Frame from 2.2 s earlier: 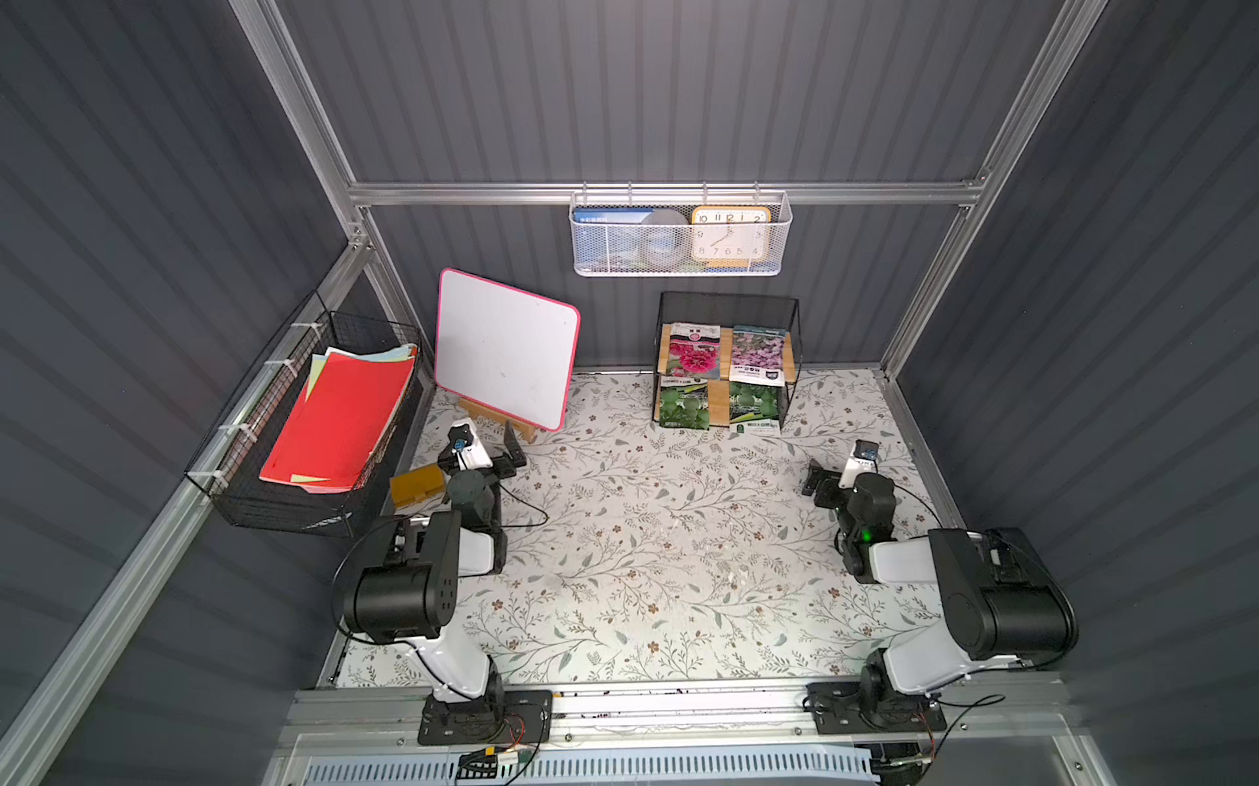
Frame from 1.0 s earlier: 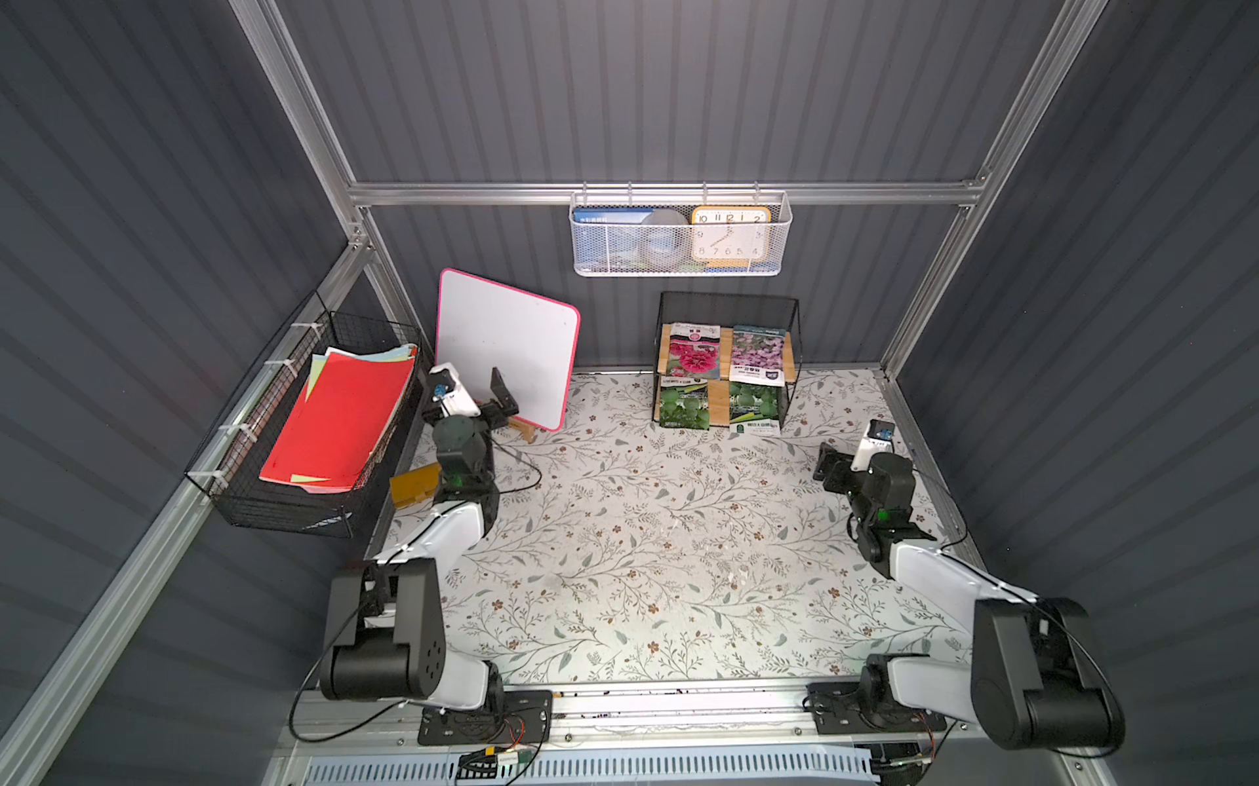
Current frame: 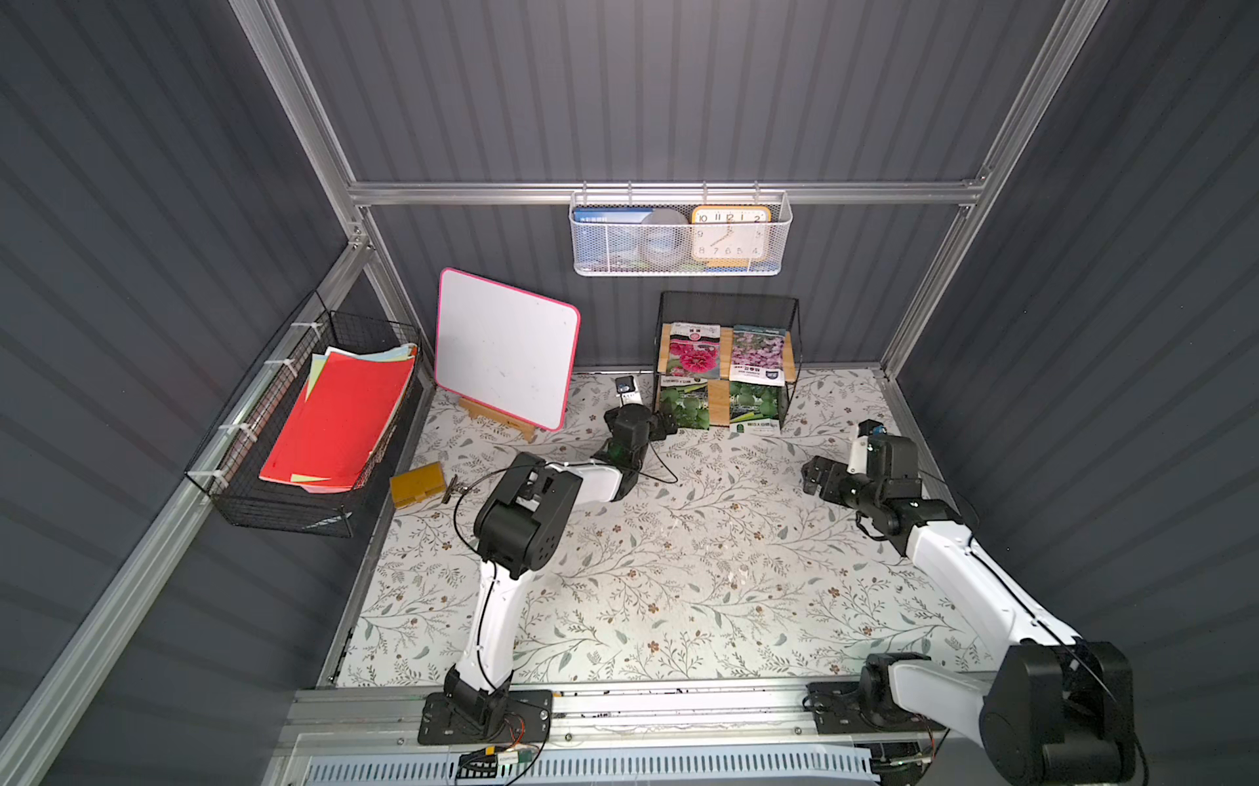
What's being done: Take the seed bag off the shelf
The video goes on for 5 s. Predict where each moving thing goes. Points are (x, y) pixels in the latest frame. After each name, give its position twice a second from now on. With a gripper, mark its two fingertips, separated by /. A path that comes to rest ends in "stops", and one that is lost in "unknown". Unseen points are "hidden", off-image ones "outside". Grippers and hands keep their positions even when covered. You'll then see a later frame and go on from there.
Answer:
black wire shelf with wooden boards: (726, 364) (724, 360) (724, 360) (724, 360) (724, 360) (719, 360) (716, 360) (714, 361) (712, 363) (704, 383) (692, 402)
purple flower seed bag: (757, 356) (756, 354) (755, 354) (755, 354) (755, 354) (751, 358) (748, 358) (745, 358) (742, 358) (735, 379) (725, 397)
pink flower seed bag: (692, 352) (692, 349) (692, 348) (692, 348) (692, 348) (688, 350) (687, 350) (683, 352) (679, 355) (669, 377) (658, 397)
green seed bag: (683, 403) (683, 400) (683, 399) (683, 399) (683, 399) (680, 399) (679, 399) (677, 402) (675, 404) (666, 427) (655, 448)
green seed bag with white label: (753, 405) (752, 403) (751, 403) (751, 403) (751, 403) (745, 405) (742, 405) (741, 406) (740, 407) (733, 428) (724, 448)
robot's left gripper: (627, 401)/(666, 395) (635, 381)/(674, 378) (633, 378)/(662, 376) (638, 381)/(664, 380) (645, 384)/(659, 383) (646, 379)/(652, 379) (645, 380)/(651, 380) (646, 381)/(651, 381) (644, 387)/(649, 386) (635, 415)/(641, 415) (619, 440)/(625, 439)
robot's right gripper: (803, 469)/(846, 482) (802, 469)/(845, 482) (801, 462)/(839, 476) (778, 429)/(813, 441) (771, 422)/(807, 428) (772, 405)/(804, 409) (771, 411)/(791, 416) (771, 398)/(778, 400) (770, 403)/(776, 406) (766, 433)/(772, 436) (752, 447)/(758, 450)

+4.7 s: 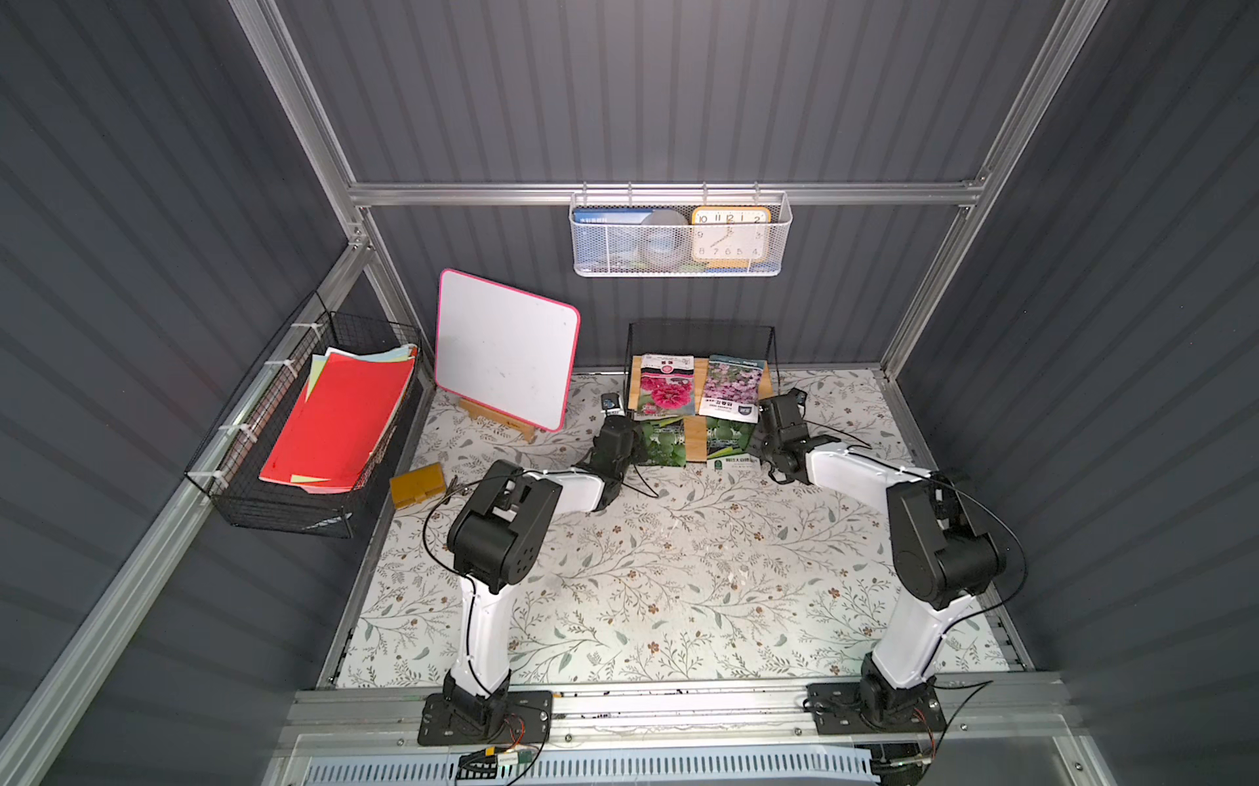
robot's left gripper: (629, 426)/(635, 425) (617, 443)/(623, 442) (620, 449)/(625, 448) (620, 450)/(628, 447) (618, 452)/(635, 447) (618, 449)/(637, 442) (633, 456)/(658, 450) (634, 454)/(660, 448) (629, 440)/(656, 435) (612, 435)/(639, 430) (602, 430)/(629, 424)
robot's right gripper: (760, 440)/(767, 443) (751, 454)/(757, 457) (755, 458)/(761, 460) (754, 452)/(761, 454) (752, 449)/(758, 452) (751, 444)/(757, 447) (728, 478)/(760, 485) (730, 488)/(765, 495) (742, 496)/(778, 502) (755, 498)/(792, 503) (763, 502)/(801, 506)

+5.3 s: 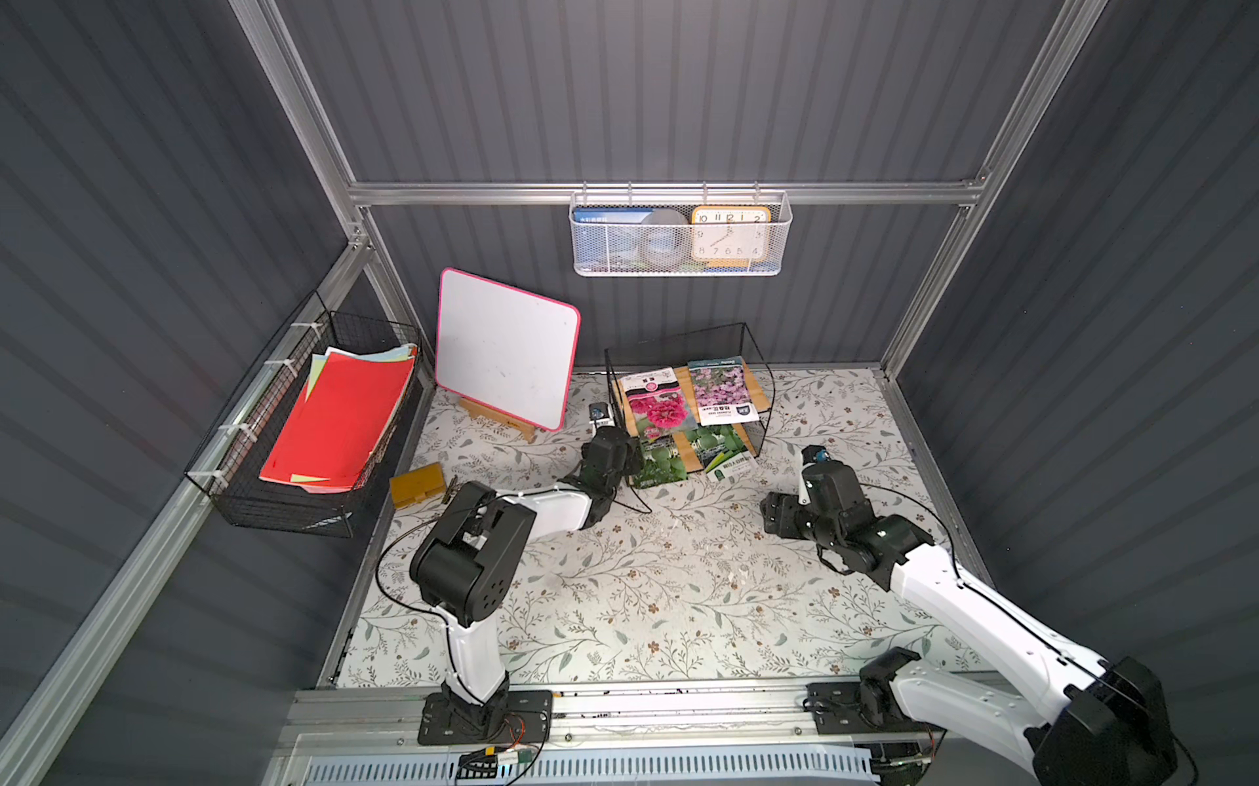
robot's left gripper: (606, 437)/(635, 433) (612, 451)/(642, 448) (598, 432)/(627, 429) (605, 432)/(635, 432) (607, 442)/(643, 443) (614, 447)/(658, 446) (602, 441)/(647, 438) (608, 417)/(655, 412) (601, 383)/(648, 370) (592, 389)/(637, 375) (590, 393)/(636, 379)
robot's right gripper: (762, 505)/(799, 509) (752, 507)/(788, 513) (755, 504)/(791, 511) (758, 502)/(794, 509) (758, 502)/(795, 509) (752, 510)/(788, 515) (731, 495)/(761, 511) (725, 450)/(748, 473) (721, 426)/(745, 450) (722, 420)/(741, 443) (718, 411)/(733, 432)

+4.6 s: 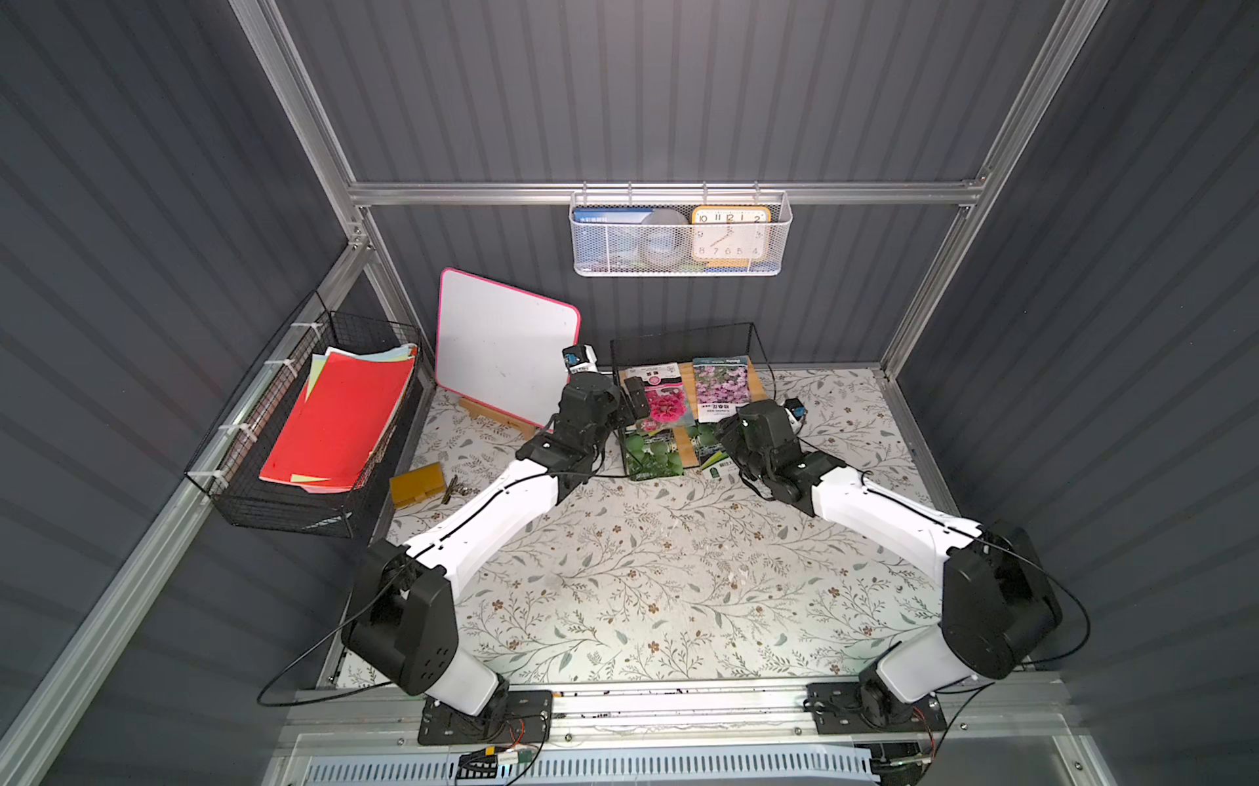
robot's left gripper: (594, 390)/(639, 377) (590, 394)/(635, 380) (592, 395)/(637, 382) (594, 397)/(639, 385) (594, 397)/(639, 385) (593, 397)/(639, 385) (591, 396)/(637, 383) (617, 411)/(659, 405) (664, 426)/(690, 427) (699, 467)/(702, 450) (718, 454)/(712, 431)
robot's right gripper: (720, 422)/(738, 444) (720, 409)/(734, 429) (734, 409)/(741, 420) (737, 407)/(743, 417) (738, 409)/(738, 410) (740, 405)/(740, 406) (759, 404)/(760, 405) (764, 404)/(765, 404) (763, 390)/(763, 391) (759, 391)/(759, 392) (757, 399)/(758, 399)

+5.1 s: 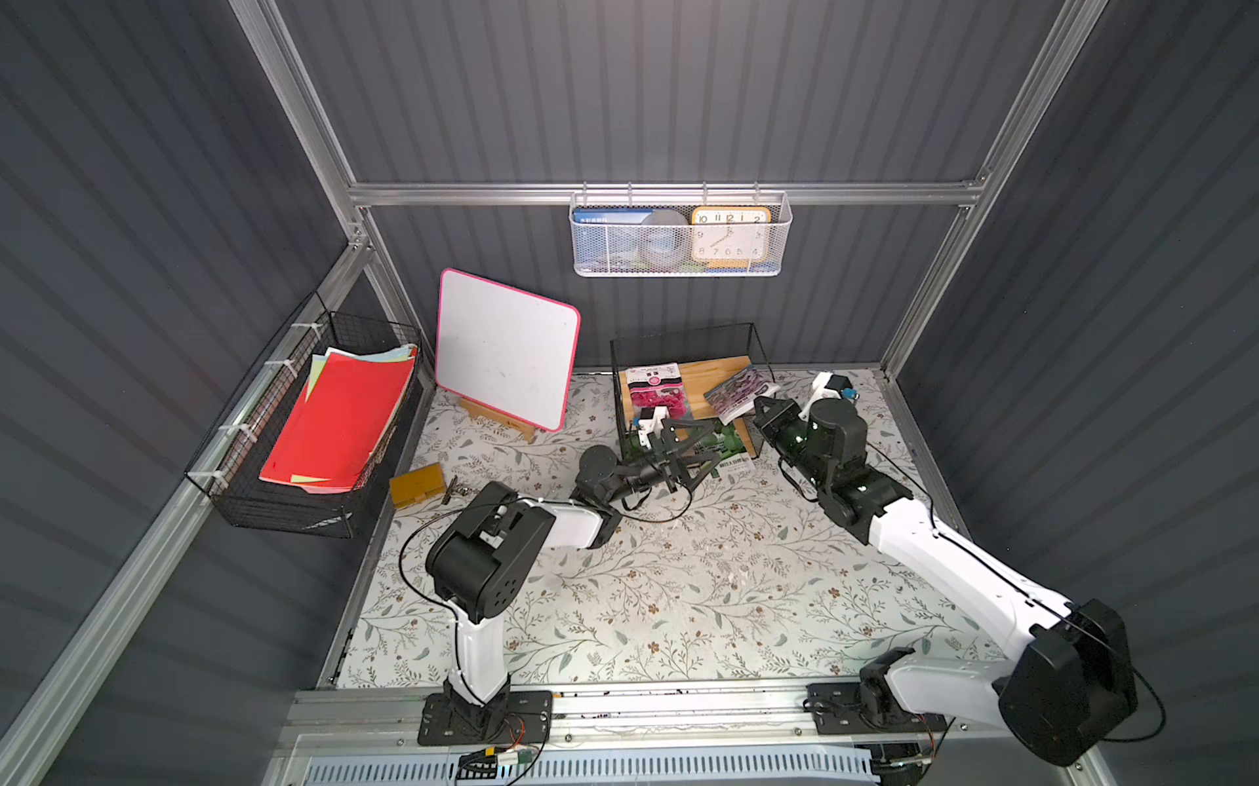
purple flower seed bag: (742, 393) (734, 401) (740, 411) (738, 415) (740, 414) (743, 411) (745, 408) (749, 404) (752, 400) (750, 430) (749, 453)
robot's left gripper: (718, 457)/(711, 431) (720, 450)/(709, 421) (721, 441)/(711, 416) (722, 433)/(714, 414) (725, 430)/(720, 419) (727, 424)/(724, 417) (729, 420)/(729, 419) (733, 413)/(733, 412) (740, 405)/(740, 404) (736, 430)/(737, 429) (734, 463)/(735, 463)
robot's right gripper: (757, 399)/(757, 400) (754, 411)/(754, 411) (760, 419)/(761, 420) (760, 427)/(760, 428) (765, 428)/(765, 429) (766, 428)/(766, 429) (768, 427)/(768, 428) (775, 420)/(789, 440) (829, 416)/(852, 441) (793, 450)/(806, 464) (780, 466)/(790, 473)

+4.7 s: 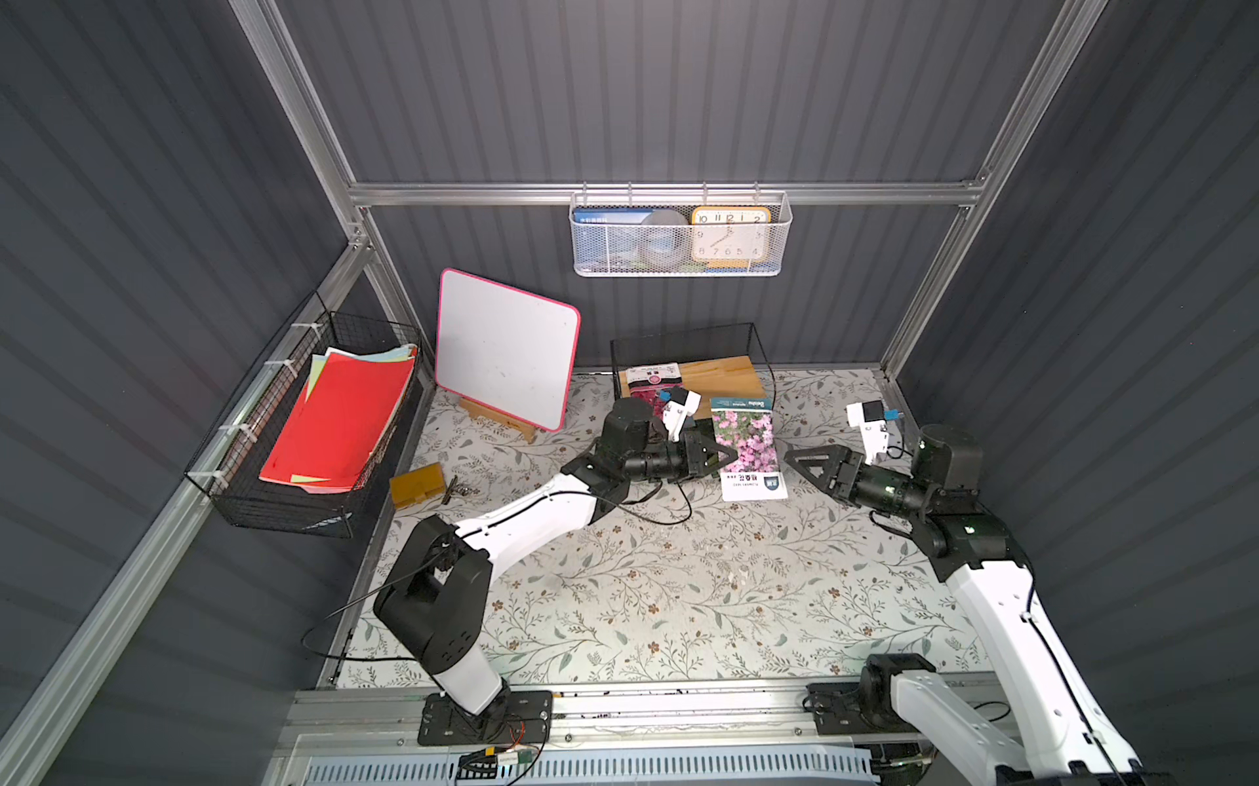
purple flower seed bag: (748, 450) (750, 455) (751, 459) (753, 464) (756, 480) (754, 519) (747, 552) stops
robot's left gripper: (735, 453)/(735, 453) (734, 465)/(735, 465) (736, 470)/(736, 470) (735, 472)/(740, 471) (718, 475)/(741, 471) (655, 430)/(694, 427) (646, 433)/(686, 428) stops
robot's right gripper: (787, 456)/(798, 465) (776, 470)/(784, 476) (771, 466)/(774, 469) (772, 468)/(772, 468) (774, 474)/(774, 475) (772, 530)/(773, 531) (760, 557)/(762, 558) (759, 544)/(761, 545) (753, 542)/(768, 550) (761, 541)/(789, 555) (750, 468)/(773, 477)

